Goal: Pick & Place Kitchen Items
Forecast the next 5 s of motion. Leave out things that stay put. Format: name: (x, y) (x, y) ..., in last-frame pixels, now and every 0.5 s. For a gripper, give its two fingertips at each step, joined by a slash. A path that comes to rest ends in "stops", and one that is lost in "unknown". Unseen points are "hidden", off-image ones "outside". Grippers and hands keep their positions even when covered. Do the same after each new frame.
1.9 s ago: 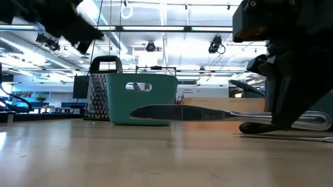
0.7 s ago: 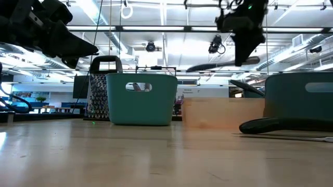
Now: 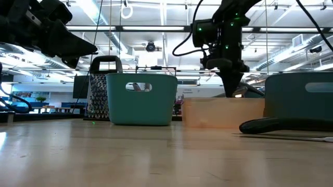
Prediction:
orange plastic bin: (224, 113) (220, 113) (217, 113) stops
robot's right gripper: (228, 97)/(229, 97) (218, 100)/(219, 100) (218, 116)/(218, 116) (219, 125)/(220, 125) (218, 127)/(220, 126) (220, 110)/(223, 109) (204, 3)/(204, 4) outside outside (267, 22)/(266, 23) (257, 35)/(256, 36)

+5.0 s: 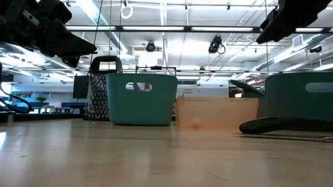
black ladle: (297, 125) (297, 125) (297, 125) (297, 124) (302, 101) (310, 64) (313, 41) (301, 34) (291, 26) (295, 33) (296, 47)
robot's right gripper: (258, 38)/(256, 40) (295, 92)/(280, 93) (298, 122)/(284, 118) (304, 140)/(293, 135) (291, 121)/(286, 119) (255, 42)/(250, 46) outside outside outside outside (261, 23)/(262, 24)

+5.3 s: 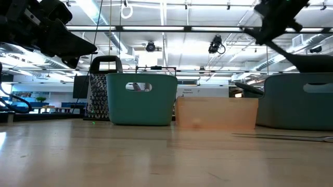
black ladle: (297, 55) (286, 78) (282, 91) (286, 96) (288, 98) stops
robot's left gripper: (97, 50)/(96, 48) (97, 50)/(96, 48) (97, 50)/(96, 48) (97, 50)/(96, 48) (97, 50)/(96, 48) (97, 50)/(96, 48) (96, 49)/(95, 48) (96, 49)/(95, 48) outside outside (331, 65)/outside
robot's right gripper: (256, 42)/(259, 43) (241, 74)/(244, 74) (243, 89)/(246, 89) (241, 89)/(247, 89) (228, 29)/(229, 32) outside outside (272, 17)/(272, 17) (268, 19)/(267, 20) (268, 19)/(267, 20) (267, 23)/(267, 23)

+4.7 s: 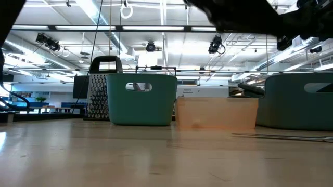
silver table knife: (307, 138) (307, 138) (307, 138) (307, 138) (303, 139) (291, 139) (279, 139) (270, 140) (260, 141) stops
robot's left gripper: (286, 31)/(288, 30) outside outside (330, 146)/outside (306, 168)/(311, 172) (271, 178)/(275, 181) (264, 180)/(266, 182) (245, 172)/(247, 173) (213, 101)/(211, 100) (201, 36)/(201, 36) (157, 51)/(157, 51)
robot's right gripper: (267, 21)/(267, 21) (267, 23)/(267, 23) (270, 21)/(269, 22) (270, 21)/(269, 21) (270, 21)/(270, 21) (270, 21)/(270, 21) (270, 20)/(270, 21) (270, 20)/(269, 20) (270, 18)/(269, 19) (270, 16)/(270, 16) (264, 5)/(263, 5)

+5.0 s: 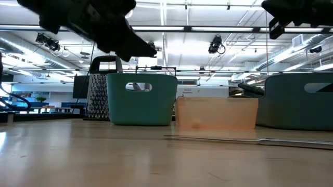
robot's left gripper: (157, 53)/(157, 53) (159, 52)/(158, 52) (159, 47)/(159, 47) (160, 43)/(159, 43) (160, 41)/(160, 41) (160, 41)/(160, 41) (161, 39)/(161, 39) (157, 38)/(157, 37) (186, 53)/(186, 52) (186, 116)/(186, 116) (176, 129)/(176, 129)
robot's right gripper: (263, 5)/(262, 6) (262, 29)/(262, 29) (289, 27)/(289, 28) (312, 65)/(305, 68) outside/(327, 99) outside outside outside stops

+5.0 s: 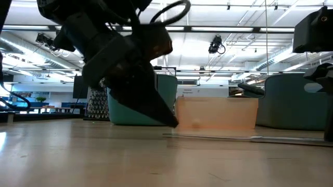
silver table knife: (254, 138) (254, 138) (254, 138) (256, 138) (261, 139) (261, 139) (261, 138) (261, 138) (261, 138) (263, 135) (287, 105)
robot's left gripper: (178, 126)/(178, 127) (182, 132)/(182, 132) (179, 136)/(179, 136) (173, 156)/(173, 156) (175, 165)/(175, 165) (174, 165)/(174, 165) (174, 165)/(174, 165) (174, 165)/(174, 165) (177, 164)/(177, 164) (177, 152)/(177, 152) (154, 125)/(154, 125)
robot's right gripper: outside outside outside outside outside outside outside outside outside outside (330, 115)/(320, 113)

